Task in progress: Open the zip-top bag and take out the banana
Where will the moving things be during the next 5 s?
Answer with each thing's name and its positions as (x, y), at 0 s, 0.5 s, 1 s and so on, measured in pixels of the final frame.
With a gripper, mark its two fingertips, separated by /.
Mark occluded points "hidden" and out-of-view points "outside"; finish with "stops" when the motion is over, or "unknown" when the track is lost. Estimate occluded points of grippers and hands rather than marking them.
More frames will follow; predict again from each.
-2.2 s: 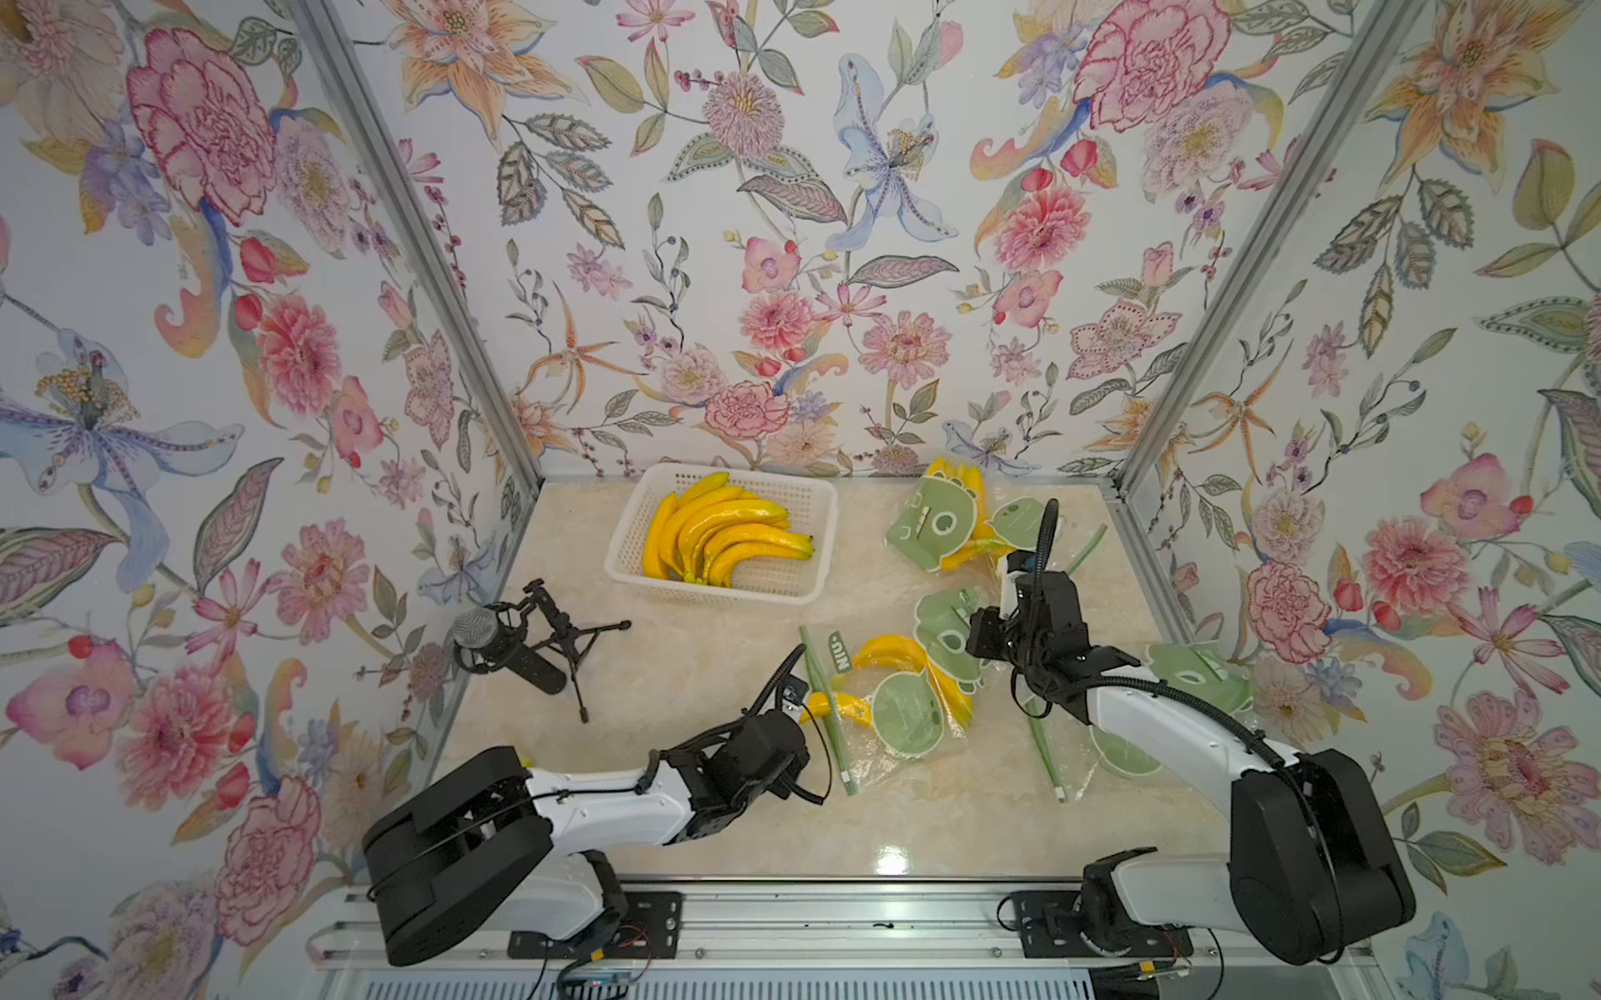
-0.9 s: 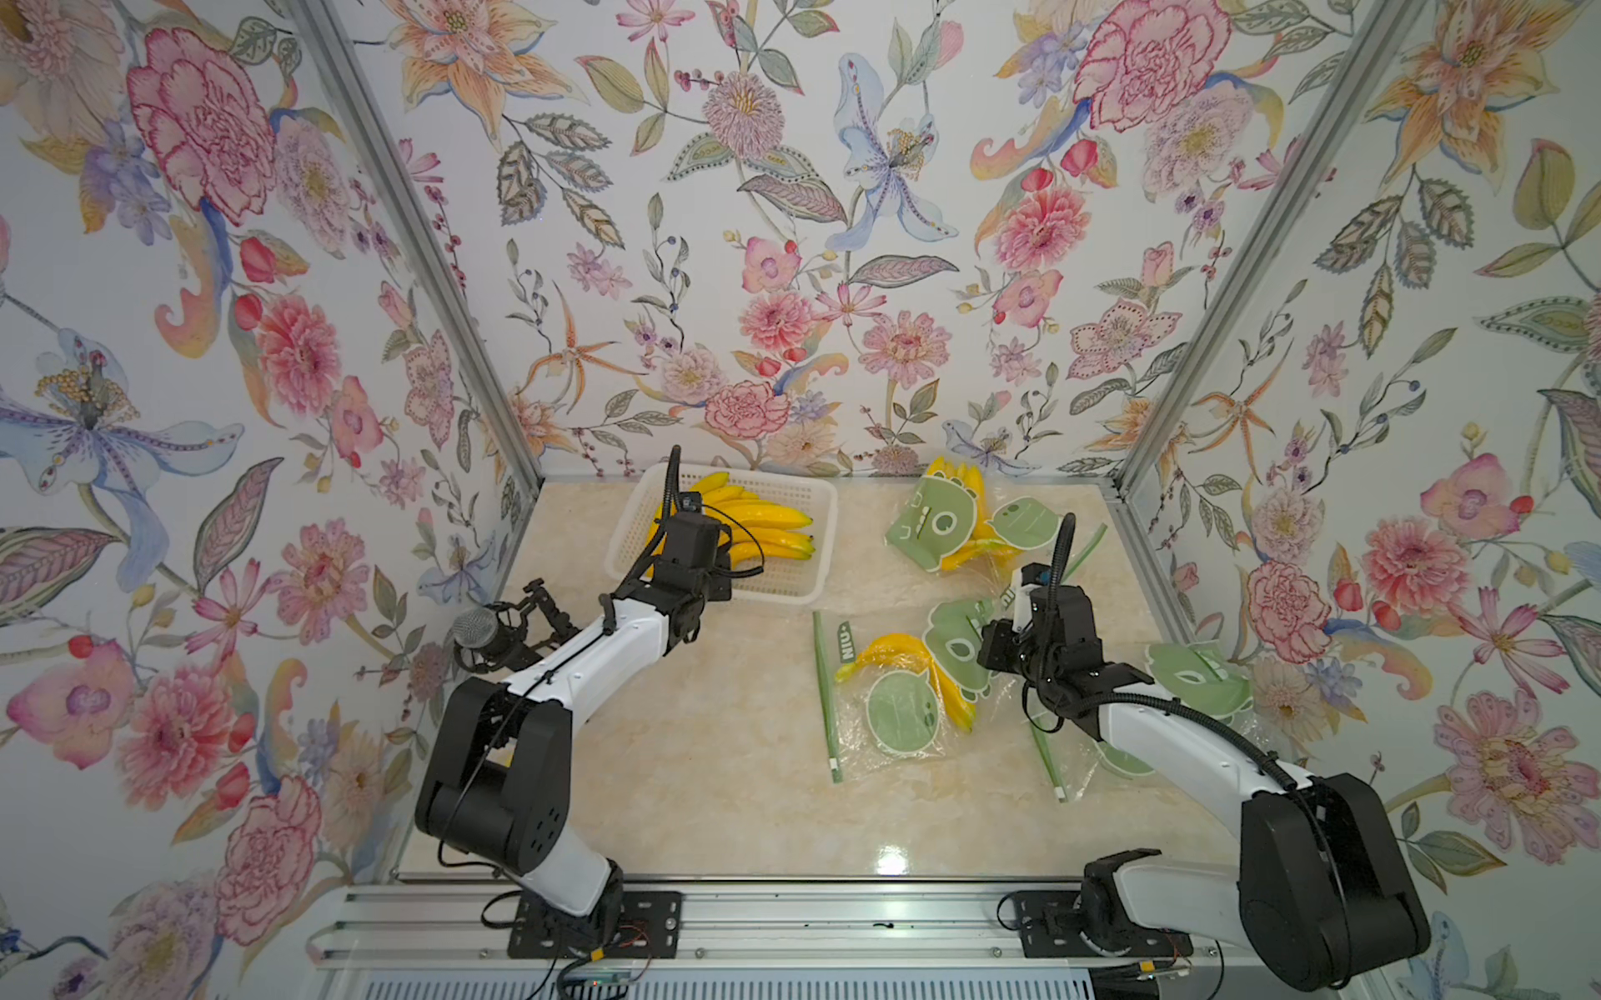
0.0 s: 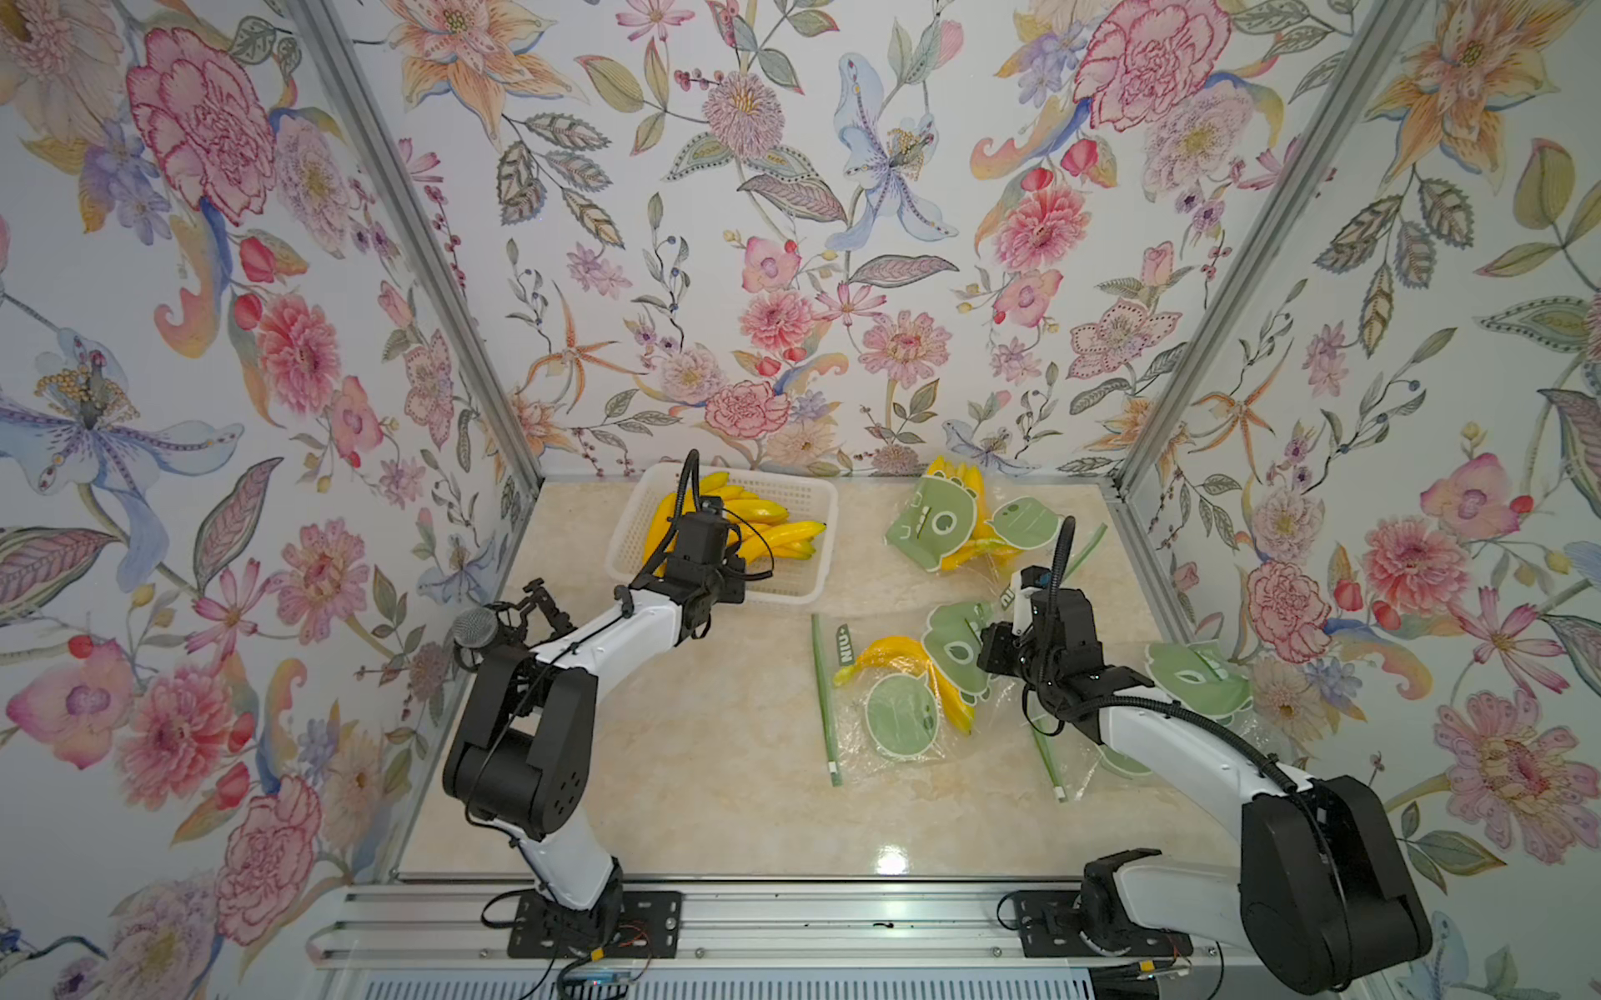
yellow banana: (913, 665) (913, 665) (913, 665) (916, 665) (918, 665) (914, 663) (887, 660) (845, 660) (803, 625) (713, 577) (700, 485)
clear zip-top bag with green print: (910, 690) (908, 692) (908, 690) (910, 687) (913, 687) (914, 686) (907, 683) (898, 677) (903, 652) (910, 667) (908, 674)
left gripper: (703, 535)/(738, 542) (751, 635)/(778, 657) (803, 672)/(816, 700) (833, 670)/(845, 697) (848, 660)/(858, 687) (857, 651)/(865, 668) (829, 654)/(837, 665) (788, 662)/(798, 672) (735, 642)/(748, 650) (643, 615)/(655, 620) (634, 507)/(647, 510)

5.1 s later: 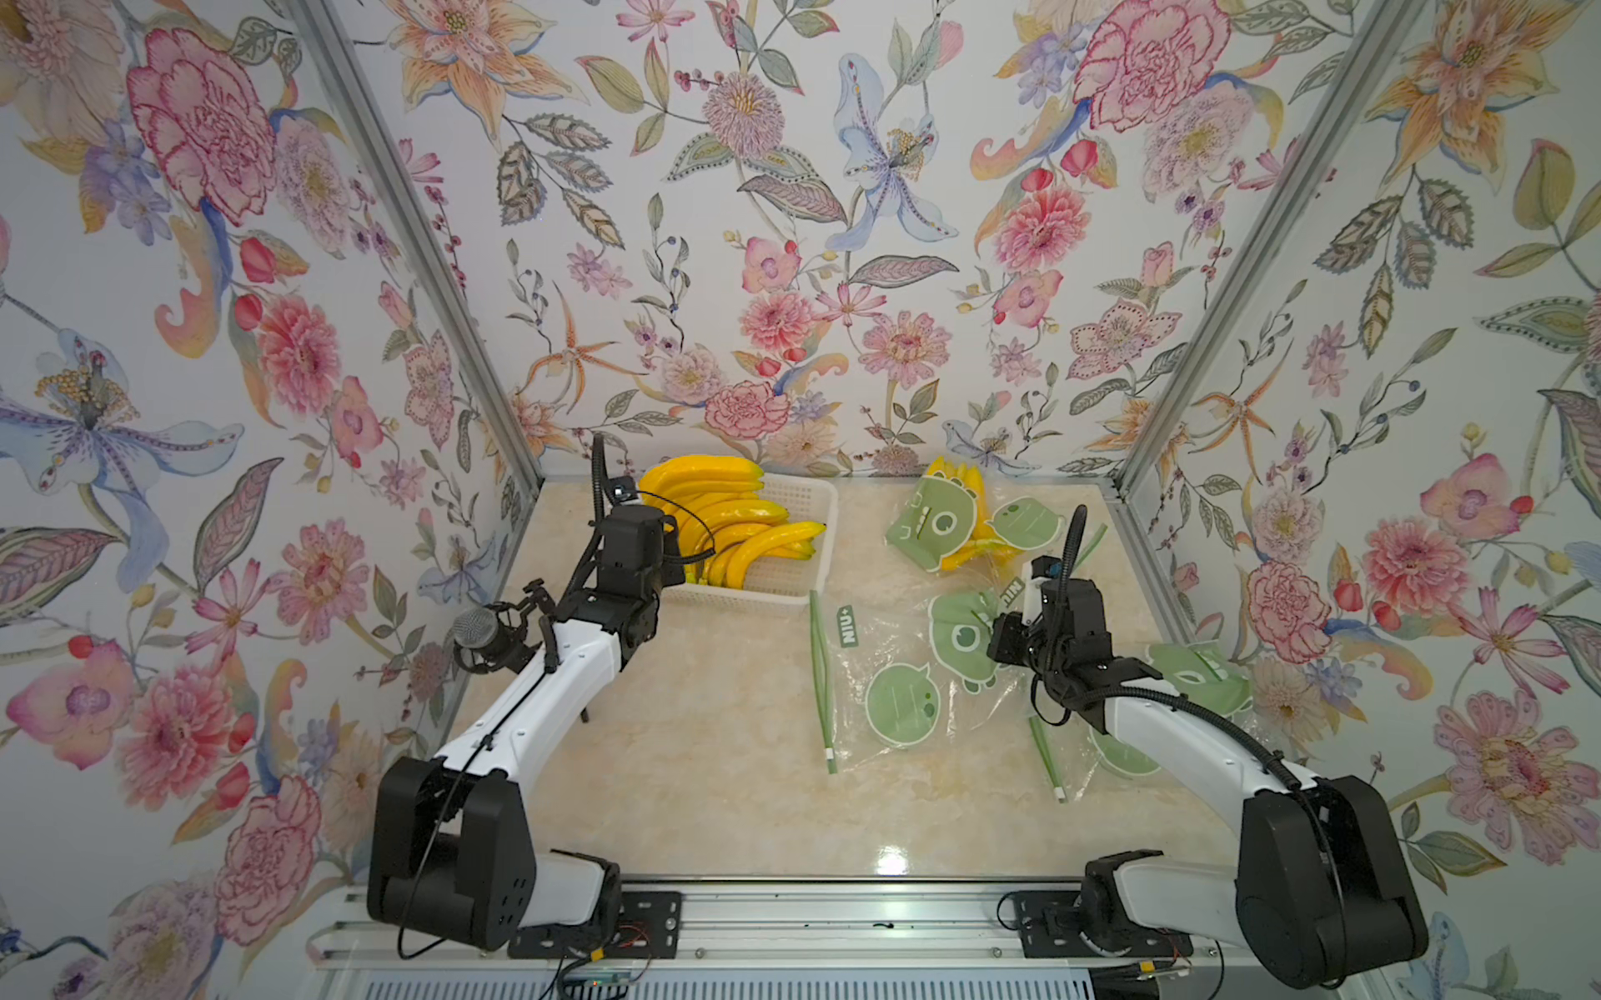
yellow banana: (698, 472) (703, 491) (715, 494) stops
clear zip-top bag with green print: (908, 675) (909, 676) (913, 682) (934, 698) (1005, 699) (1095, 693) (1090, 697) (1098, 700) (1119, 706) stops
left gripper: (633, 492)/(645, 495) (643, 506)/(657, 509) (653, 511)/(675, 514) (630, 527)/(677, 534) (682, 589)/(729, 600) (735, 617)/(778, 633) (704, 624)/(752, 633) stops
right gripper: (988, 650)/(991, 640) (989, 651)/(991, 641) (991, 653)/(994, 643) (1004, 655)/(1006, 645) (1070, 656)/(1073, 646) (1160, 645)/(1167, 630) (1075, 627)/(1092, 589) (989, 655)/(998, 618) (1055, 670)/(1072, 634) (1067, 625)/(1069, 593) (1054, 579)/(1050, 553)

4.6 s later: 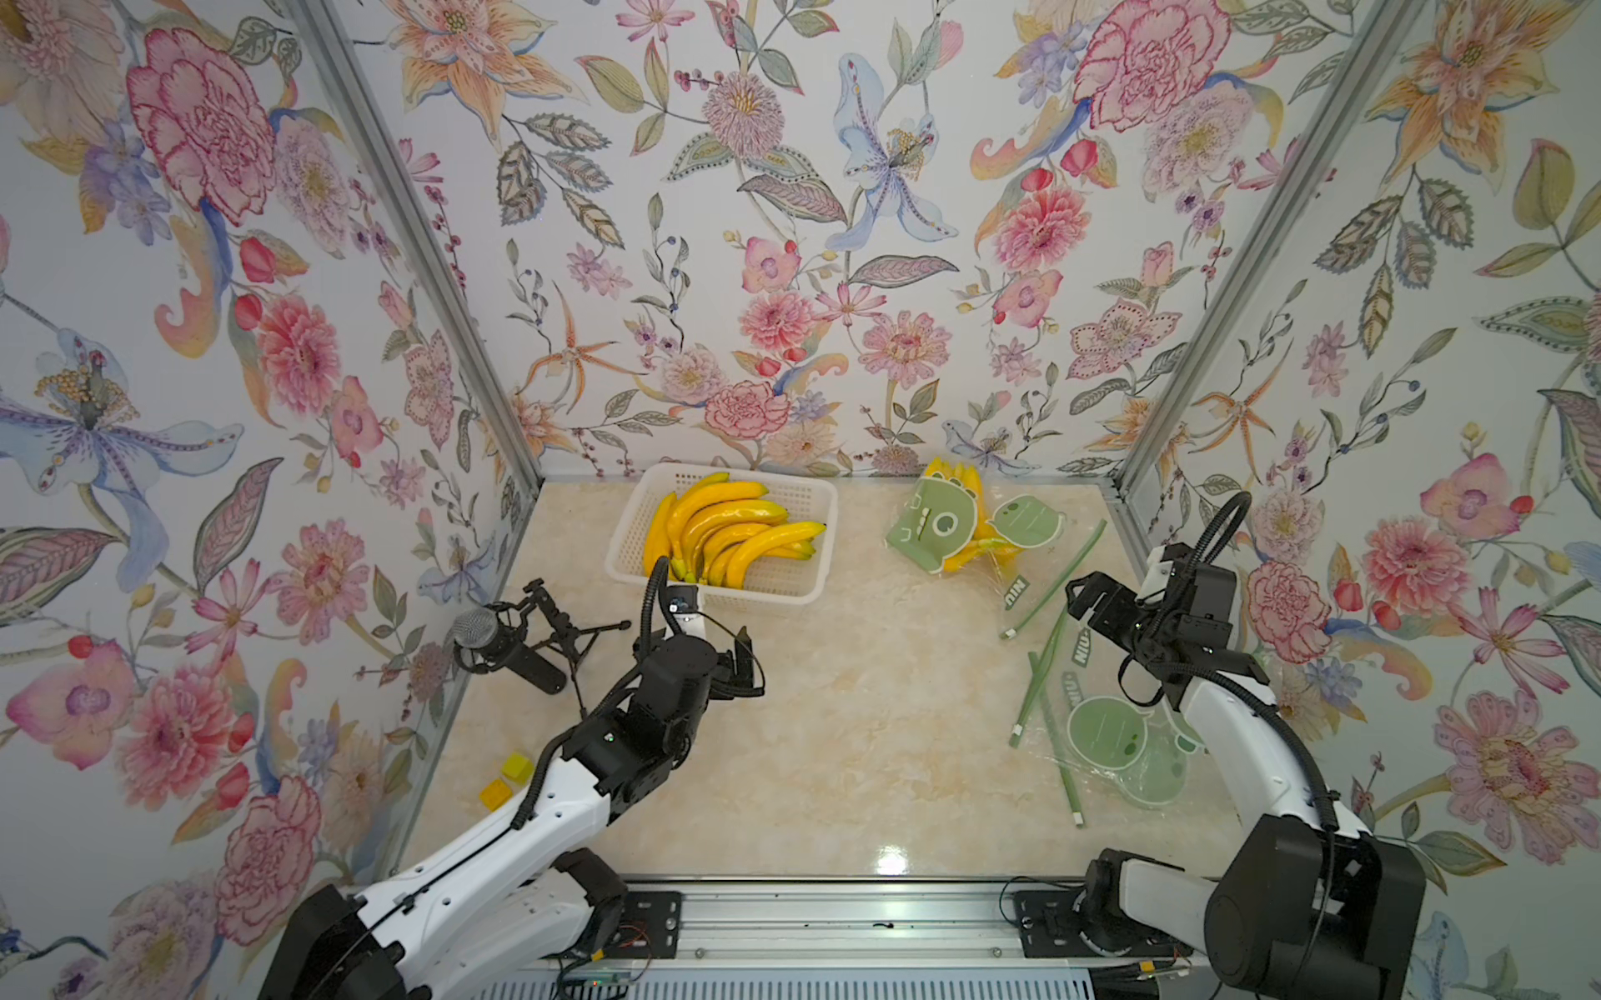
clear zip-top bag with green print: (988, 535) (988, 535) (972, 539) (952, 544) (935, 558) (928, 565) (928, 568) (927, 589) (926, 620) stops
cluster of yellow bananas: (966, 515) (966, 515) (957, 520) (945, 526) (943, 537) (943, 542) (942, 542) (939, 557) (936, 582) stops
left gripper: (693, 625)/(743, 632) (700, 630)/(753, 637) (713, 632)/(764, 642) (730, 632)/(774, 644) (765, 657)/(799, 665) (785, 665)/(815, 670) (794, 661)/(822, 666) (822, 666)/(846, 672) (863, 675)/(881, 685) (870, 689)/(881, 705) (876, 700)/(881, 710)
right gripper: (1071, 612)/(1068, 582) (1048, 567)/(1043, 542) (1017, 577)/(1013, 560) (980, 594)/(978, 583) (948, 667)/(937, 644) (939, 672)/(925, 644) (932, 651)/(924, 631) (929, 672)/(924, 658) (936, 710)/(931, 697) stops

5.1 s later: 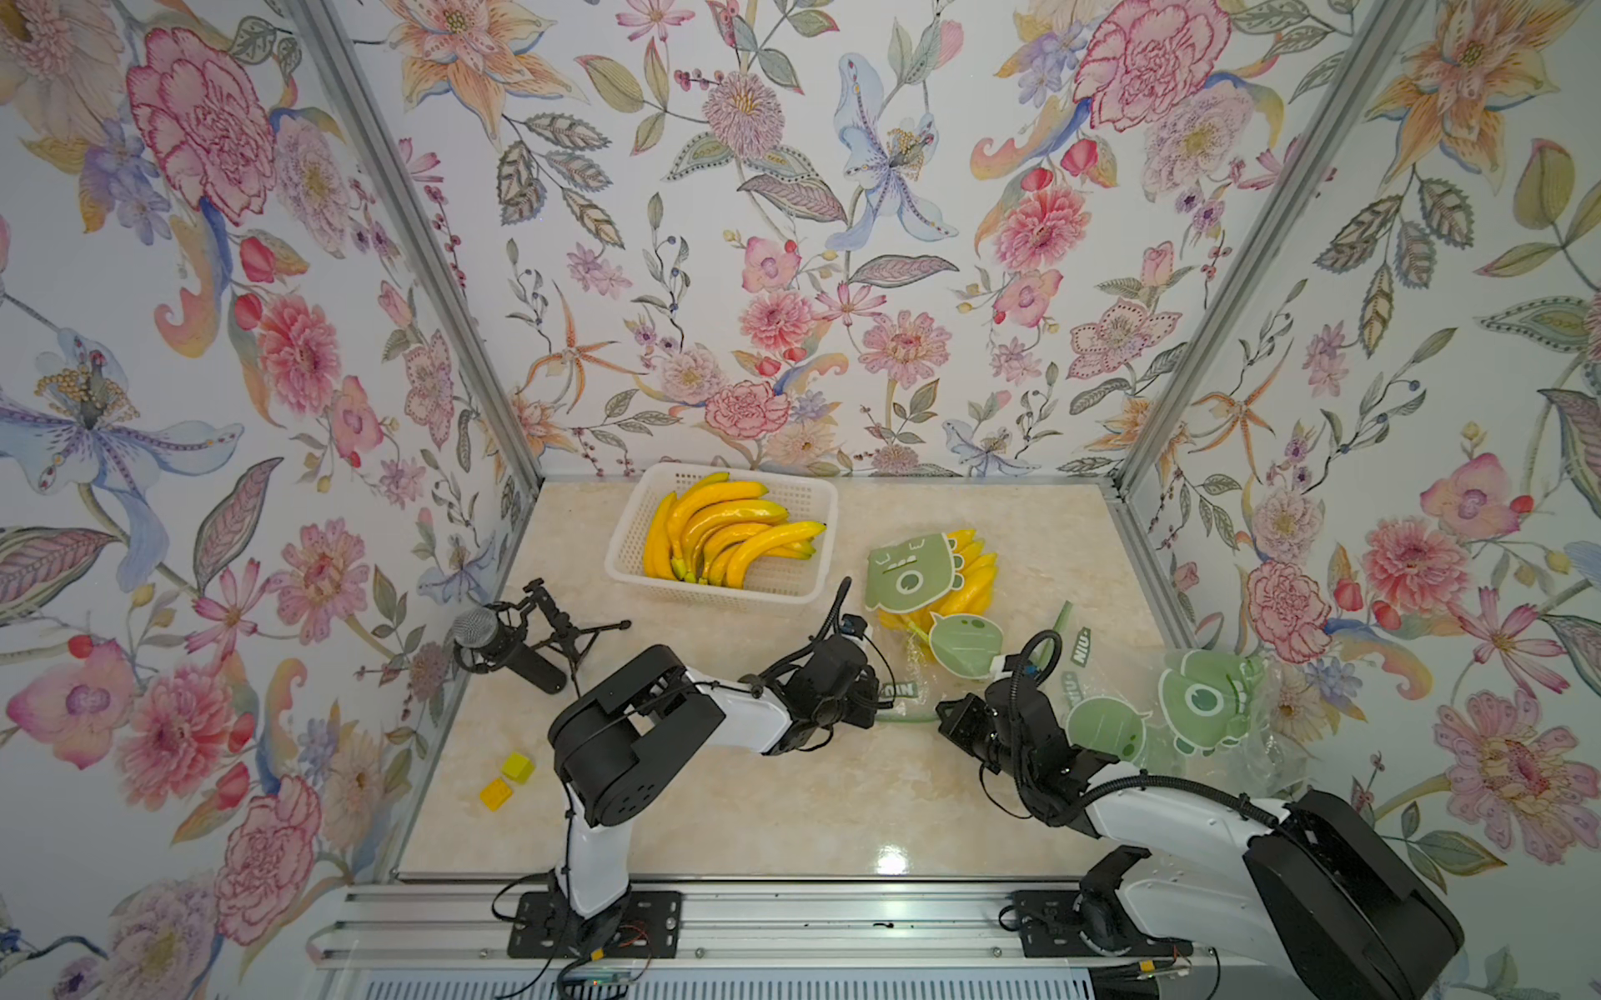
clear zip-top bag with green print: (933, 625) (910, 607) (893, 605) stops
cluster of yellow bananas: (946, 587) (916, 595) (891, 600) (886, 601) (881, 602) (882, 607) (886, 615) stops
left gripper: (876, 700)/(881, 710) (866, 665)/(870, 672) (838, 657)/(843, 665) (835, 655)/(841, 662) (833, 652)/(838, 660) (836, 648)/(841, 655) (818, 624)/(843, 637) (810, 620)/(845, 645) (842, 630)/(867, 659) (868, 640)/(882, 660) (873, 645)/(879, 654)
right gripper: (941, 717)/(938, 705) (943, 670)/(941, 655) (928, 680)/(913, 652) (903, 674)/(892, 650) (878, 667)/(870, 647) (886, 666)/(879, 649) (912, 657)/(907, 647) (930, 651)/(927, 643) stops

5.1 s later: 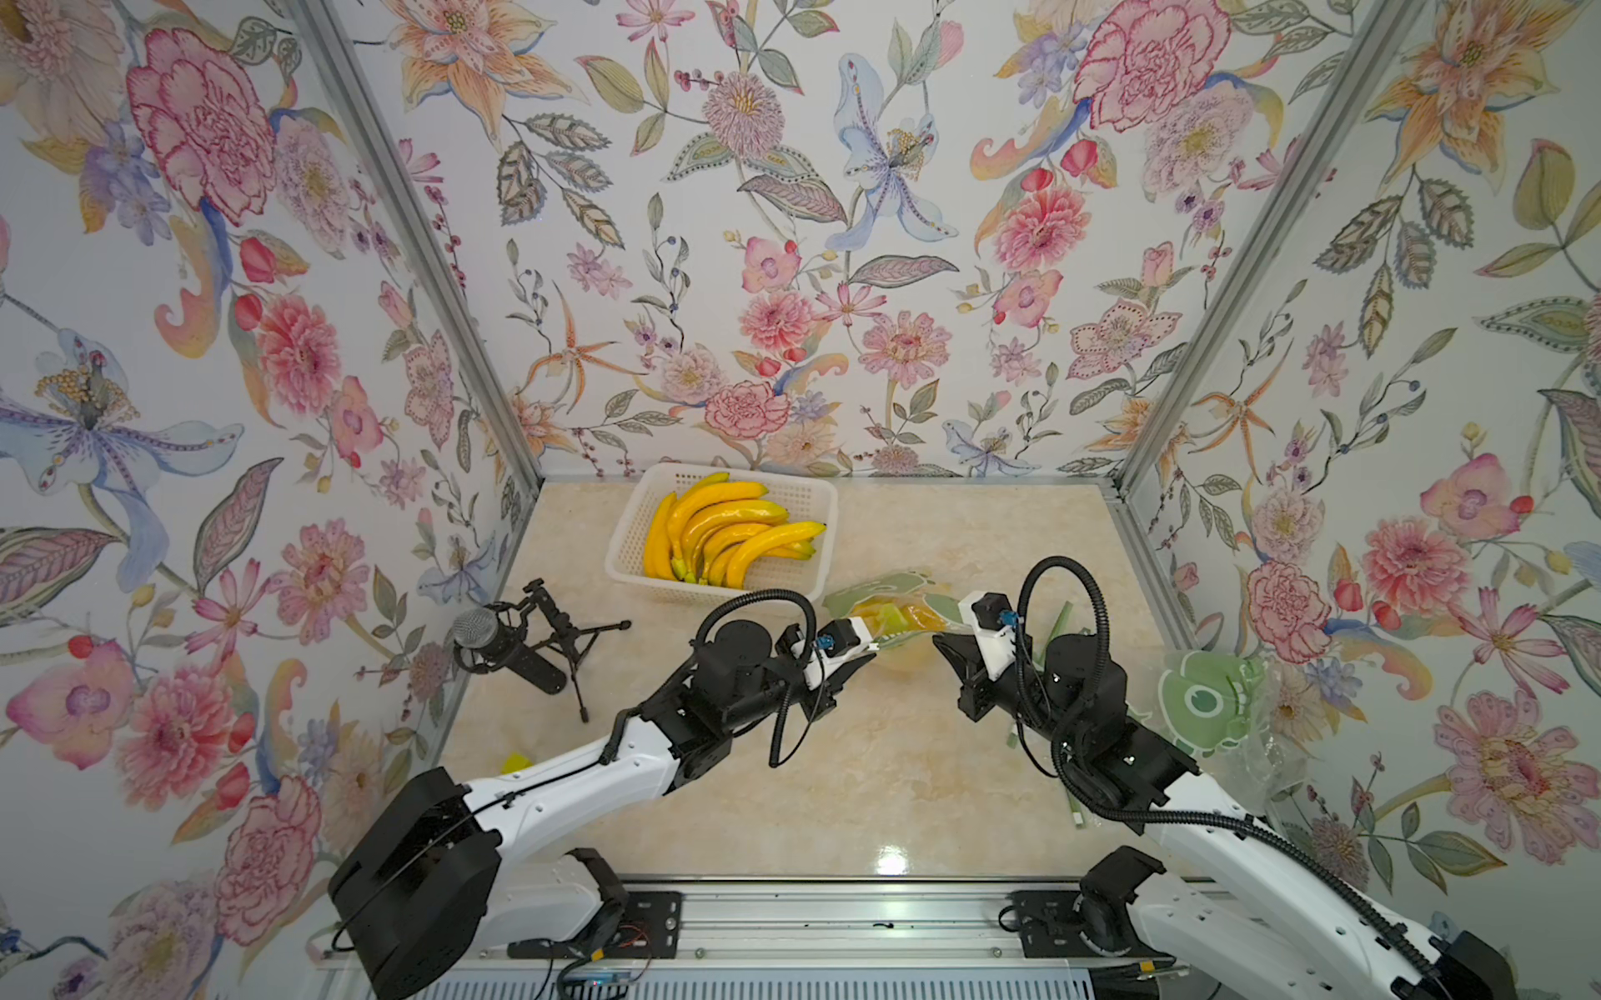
clear zip-top bag with green print: (893, 612) (893, 615) (891, 617) (891, 618) (891, 618) (887, 618) (881, 619) (875, 622) stops
cluster of yellow bananas: (896, 618) (893, 620) (893, 622) (893, 623) (893, 623) (888, 624) (880, 626) (872, 625) (867, 628) stops
left gripper: (873, 645)/(878, 652) (870, 645)/(876, 652) (872, 649)/(877, 656) (873, 650)/(878, 657) (873, 650)/(878, 657) (861, 646)/(866, 653) (840, 639)/(847, 647) (812, 626)/(819, 634) (773, 601)/(780, 608) (765, 599)/(773, 604) (788, 618)/(796, 623)
right gripper: (936, 640)/(933, 632) (921, 650)/(941, 630) (888, 659)/(903, 637) (873, 664)/(885, 644) (870, 663)/(879, 652) (877, 665)/(882, 657) (887, 668)/(892, 660) (896, 673)/(903, 664) (907, 680)/(912, 672) (909, 681)/(916, 672) (891, 637)/(908, 618)

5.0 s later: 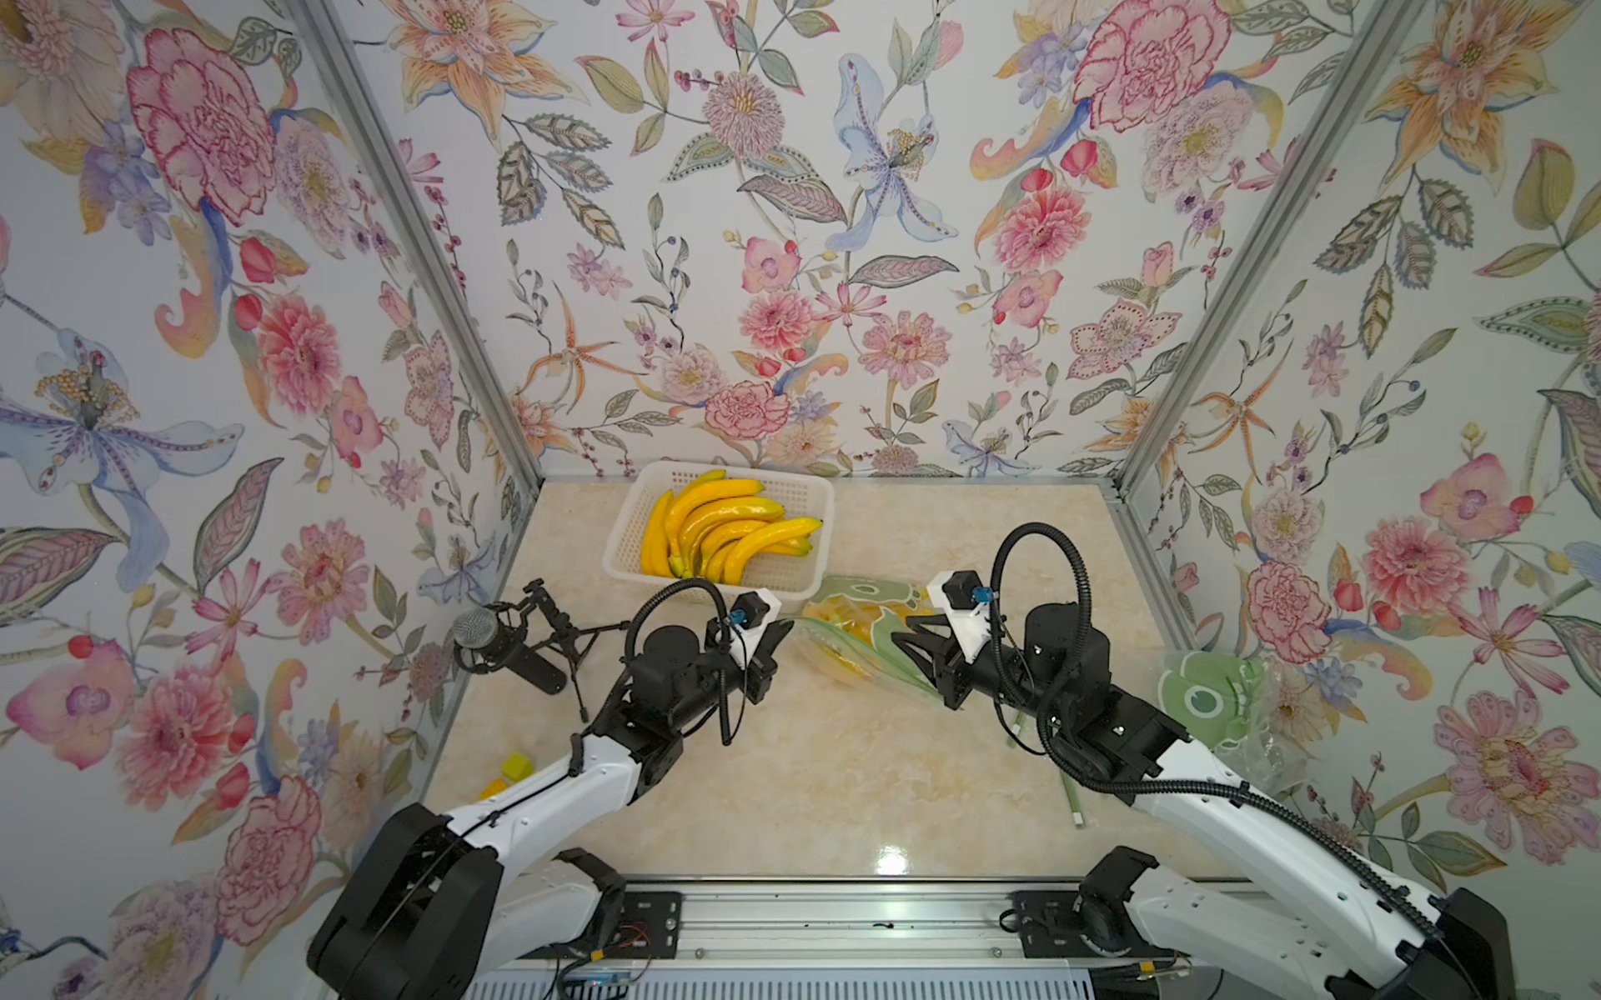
clear zip-top bag with green print: (866, 630) (866, 630) (866, 630) (866, 630) (866, 630) (866, 630) (868, 630) (911, 617) (906, 625) (913, 630) (917, 633)
cluster of yellow bananas: (861, 632) (861, 632) (861, 632) (861, 632) (861, 632) (861, 632) (863, 632) (908, 621) (916, 615) (923, 618) (927, 621)
left gripper: (788, 618)/(796, 623) (788, 618)/(796, 623) (788, 618)/(796, 623) (790, 619)/(796, 625) (791, 620)/(796, 627) (791, 620)/(796, 627) (793, 622)/(800, 630) (844, 598)/(851, 606) (811, 622)/(818, 627) (840, 655)/(852, 663) (859, 675)/(872, 685)
right gripper: (891, 637)/(908, 618) (874, 654)/(894, 634) (877, 664)/(901, 641) (879, 660)/(904, 638) (880, 656)/(905, 636) (879, 663)/(901, 645) (883, 667)/(896, 657) (941, 651)/(948, 643) (918, 672)/(926, 667) (890, 680)/(899, 674) (870, 684)/(880, 677)

